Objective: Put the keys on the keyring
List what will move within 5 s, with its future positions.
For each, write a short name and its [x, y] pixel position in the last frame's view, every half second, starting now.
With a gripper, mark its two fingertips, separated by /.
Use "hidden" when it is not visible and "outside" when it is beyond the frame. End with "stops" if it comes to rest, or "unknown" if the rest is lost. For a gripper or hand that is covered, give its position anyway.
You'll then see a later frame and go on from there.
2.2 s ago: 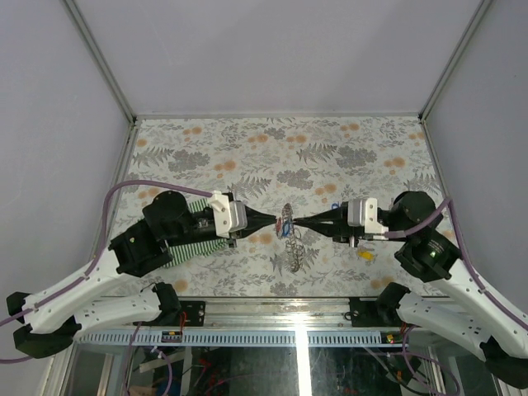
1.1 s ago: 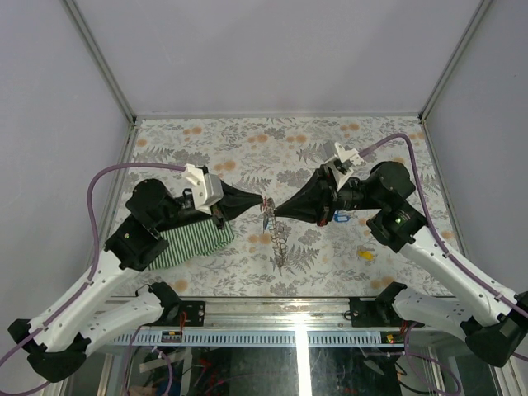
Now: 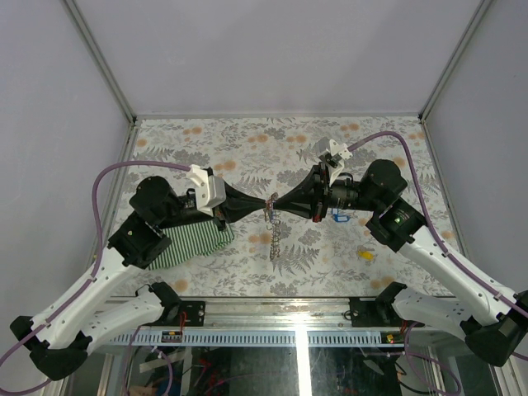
large metal keyring with clips: [275, 227] [275, 226] [275, 219] [275, 219] [276, 222] [276, 223] [276, 222] [276, 220] [277, 215] [285, 217] [293, 221]
key with blue tag: [271, 215] [271, 214] [273, 208] [272, 208] [270, 211] [270, 212] [271, 211] [272, 209] [274, 205] [280, 206] [289, 211]
robot's right gripper: [274, 203]/[274, 203] [274, 201]/[274, 201] [276, 191]/[276, 191] [277, 196]/[277, 196] [276, 201]/[276, 201] [275, 201]/[275, 201] [275, 198]/[275, 198] [276, 196]/[276, 196] [278, 192]/[278, 192] [284, 194]/[284, 194] [291, 203]/[291, 203]

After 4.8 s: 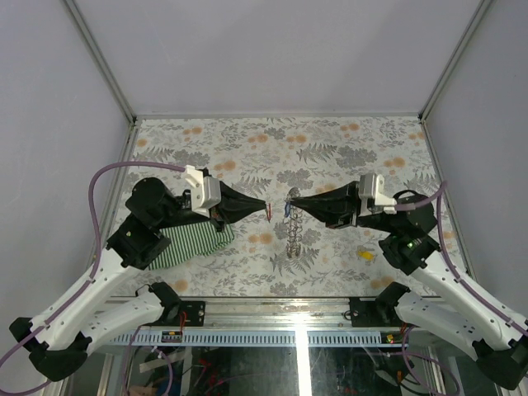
large metal keyring with clips: [294, 223] [293, 219] [292, 223] [284, 229] [283, 228] [280, 228] [280, 230] [280, 228] [280, 226] [280, 225] [281, 220]
key with blue tag: [287, 210] [291, 213] [288, 218] [276, 221] [276, 220] [276, 219] [272, 221] [273, 219] [274, 216] [275, 213] [276, 211]
robot's right gripper: [292, 199]/[292, 199] [295, 208]/[295, 208] [292, 212]/[292, 212] [286, 217]/[286, 217] [284, 211]/[284, 211] [279, 211]/[279, 211] [277, 210]/[277, 210] [276, 206]/[276, 206] [278, 204]/[278, 204] [278, 200]/[278, 200] [279, 197]/[279, 197]

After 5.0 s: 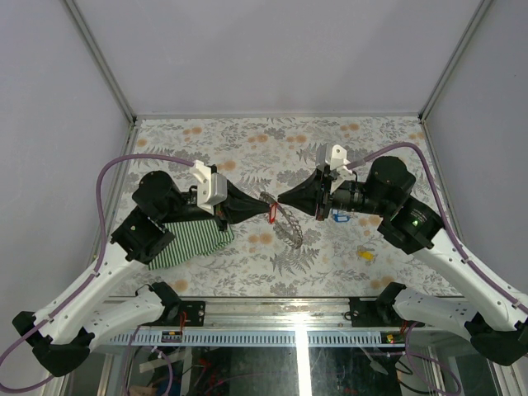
large metal keyring with clips: [281, 220] [279, 216] [273, 215] [282, 213] [283, 215] [282, 218] [282, 218] [281, 221] [277, 225] [271, 229] [270, 239]
key with red tag: [272, 213] [274, 207] [271, 203] [277, 198] [278, 200] [279, 202] [278, 206] [276, 211] [268, 217] [261, 221] [259, 232]
key with blue tag: [276, 211] [276, 207] [275, 203] [283, 200] [284, 203] [283, 205] [281, 207] [280, 211] [272, 217] [267, 223] [263, 235]
robot's left gripper: [272, 209]/[272, 209] [272, 205]/[272, 205] [271, 202]/[271, 202] [267, 203]/[267, 206] [268, 195]/[269, 203] [273, 193]/[274, 200] [281, 198]/[281, 200] [282, 201]/[282, 201] [276, 207]/[276, 207] [269, 211]/[269, 212] [267, 227]/[267, 227]
robot's right gripper: [279, 197]/[279, 197] [278, 192]/[278, 192] [276, 189]/[276, 189] [284, 187]/[284, 187] [283, 193]/[283, 193] [282, 196]/[282, 196] [282, 197]/[282, 197] [284, 201]/[285, 196] [290, 216]/[296, 192] [289, 219]/[293, 203] [283, 227]/[284, 213]

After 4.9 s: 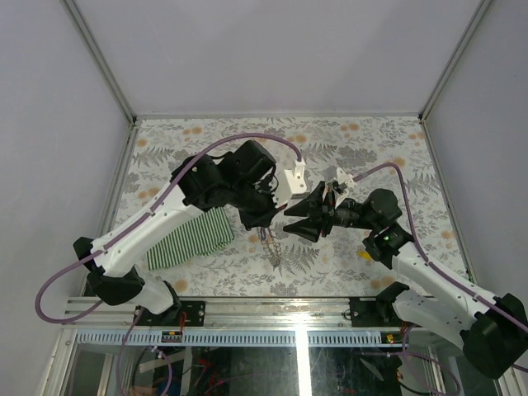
large metal keyring with clips: [271, 238] [269, 243] [271, 248] [272, 251] [271, 249] [271, 253] [273, 245] [276, 237] [280, 238] stops
key with red tag: [259, 231] [260, 237] [260, 238] [261, 242] [261, 240] [256, 242] [266, 230] [271, 221] [275, 221] stops
key with blue tag: [263, 234] [265, 239] [266, 239] [266, 242] [267, 242] [263, 243] [269, 232] [274, 226] [276, 230] [275, 229] [279, 227]
robot's left gripper: [268, 223]/[268, 223] [267, 231]/[267, 231] [268, 231]/[269, 232] [269, 235]/[269, 235] [269, 235]/[269, 236] [268, 236]/[268, 236] [267, 224]/[269, 234] [268, 213]/[271, 226] [279, 217]/[279, 223] [277, 218]/[277, 222] [277, 220]/[277, 220]
robot's right gripper: [284, 227]/[284, 213] [280, 230]/[278, 220] [274, 237]/[272, 229] [275, 231]/[273, 222] [272, 236]/[271, 230] [269, 236]/[269, 236] [272, 227]/[272, 227] [278, 218]/[278, 218] [281, 217]/[281, 217] stops

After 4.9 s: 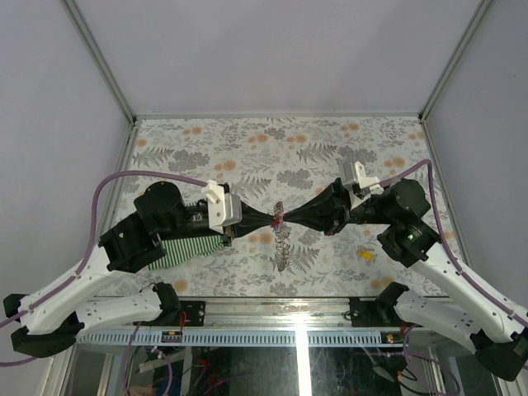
large metal keyring with clips: [281, 236] [284, 234] [287, 232] [289, 230] [289, 230] [283, 230] [279, 231] [281, 242] [275, 245] stops
key with red tag: [276, 224] [278, 221] [280, 219] [283, 217] [285, 215] [278, 218] [272, 224] [268, 236] [265, 238] stops
key with blue tag: [279, 228] [280, 226] [282, 223] [283, 221] [286, 219] [281, 220] [276, 224] [276, 233] [272, 235] stops
robot's left gripper: [277, 220]/[277, 220] [279, 213]/[279, 213] [281, 206]/[282, 213] [282, 206]/[283, 215] [287, 210]/[288, 216] [291, 214]/[291, 215] [278, 215]/[278, 215] [275, 227]/[276, 227] [272, 230]/[272, 230] stops
robot's right gripper: [284, 216]/[284, 216] [286, 204]/[286, 204] [288, 200]/[288, 200] [289, 205]/[289, 205] [291, 206]/[291, 206] [291, 209]/[291, 208] [300, 217]/[301, 204] [291, 234]/[291, 222] [279, 232]/[279, 220] [276, 230]/[275, 223] [275, 230]/[274, 225]

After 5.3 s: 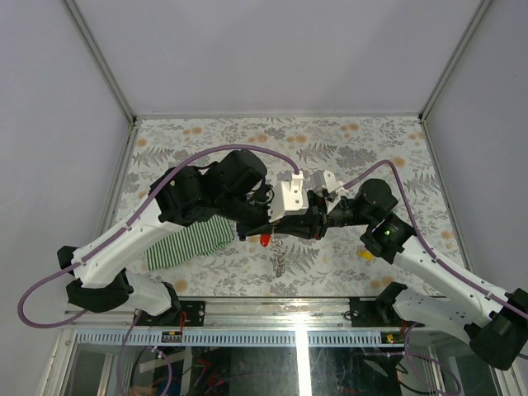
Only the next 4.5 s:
large metal keyring with clips: [277, 247] [276, 246] [279, 241] [285, 235] stops
key with red tag: [265, 239] [265, 238] [272, 232] [278, 223] [281, 220] [283, 220] [285, 221] [286, 222] stops
key with blue tag: [272, 237] [272, 236] [276, 232] [283, 226] [285, 222] [286, 223] [289, 223] stops
robot's left gripper: [272, 231]/[272, 231] [272, 230]/[272, 230] [268, 219]/[270, 228] [271, 214]/[273, 226] [280, 213]/[282, 223] [282, 214]/[284, 222] [283, 216]/[284, 220] [285, 220]/[285, 220] [288, 219]/[288, 219] [283, 211]/[285, 221]
robot's right gripper: [274, 229]/[274, 226] [273, 227]/[273, 227] [277, 224]/[277, 224] [287, 212]/[287, 212] [287, 212]/[287, 212] [289, 214]/[289, 214] [290, 216]/[290, 216] [290, 215]/[290, 215] stops

